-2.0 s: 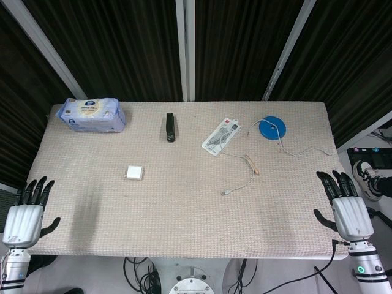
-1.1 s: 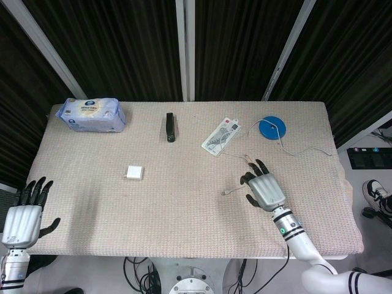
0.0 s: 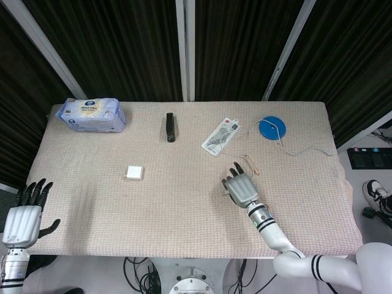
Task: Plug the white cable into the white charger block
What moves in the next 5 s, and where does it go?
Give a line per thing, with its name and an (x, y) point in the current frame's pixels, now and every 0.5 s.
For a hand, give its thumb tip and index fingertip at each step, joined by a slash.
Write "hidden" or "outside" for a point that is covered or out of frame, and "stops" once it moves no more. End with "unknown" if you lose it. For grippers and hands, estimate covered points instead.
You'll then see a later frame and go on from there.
white charger block: (135, 173) (135, 173) (135, 173) (135, 173) (135, 173) (135, 173) (135, 173) (135, 172) (136, 169) (146, 165) (160, 164)
white USB cable: (257, 153) (257, 153) (257, 153) (258, 151) (264, 146) (267, 144) (267, 144) (267, 144) (266, 145) (258, 146) (250, 145)
left robot hand: (59, 220)/(52, 183) (59, 220)/(52, 183) (58, 219)/(51, 182) (76, 208)/(76, 170) (115, 183)/(123, 153) (126, 179)/(133, 157) (131, 181)/(134, 162) (135, 179)/(135, 163) (137, 176)/(135, 161) (149, 173)/(146, 157) (163, 172)/(159, 156)
right robot hand: (230, 194)/(225, 187) (228, 194)/(224, 187) (227, 193)/(223, 187) (232, 187)/(228, 181) (247, 170)/(244, 163) (252, 164)/(250, 157) (253, 165)/(251, 158) (254, 165)/(251, 159) (250, 167)/(248, 161) (228, 171)/(226, 165) (203, 168)/(201, 162)

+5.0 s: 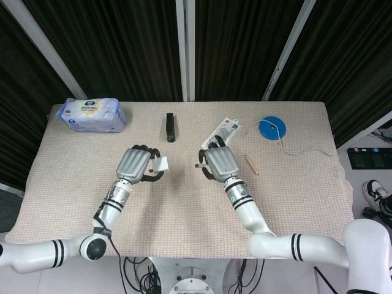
white charger block: (160, 164) (169, 164) (171, 164) (172, 165) (172, 164) (172, 162) (171, 162) (171, 162) (170, 162) (168, 163) (160, 162)
white USB cable: (250, 145) (246, 145) (244, 146) (243, 146) (243, 146) (243, 145) (243, 145) (242, 146) (241, 146) stops
left robot hand: (163, 172)/(159, 156) (172, 171)/(168, 154) (174, 172)/(170, 156) (175, 173)/(170, 156) (175, 172)/(170, 156) (175, 170)/(170, 153) (177, 168)/(172, 153) (179, 167)/(172, 154) (178, 167)/(172, 154) (176, 167)/(170, 155) (166, 168)/(164, 153)
right robot hand: (203, 168)/(201, 162) (192, 165)/(190, 159) (187, 167)/(185, 160) (186, 166)/(184, 160) (185, 166)/(183, 160) (184, 164)/(182, 159) (183, 164)/(181, 159) (182, 165)/(179, 159) (180, 165)/(177, 158) (180, 167)/(176, 147) (192, 168)/(188, 131)

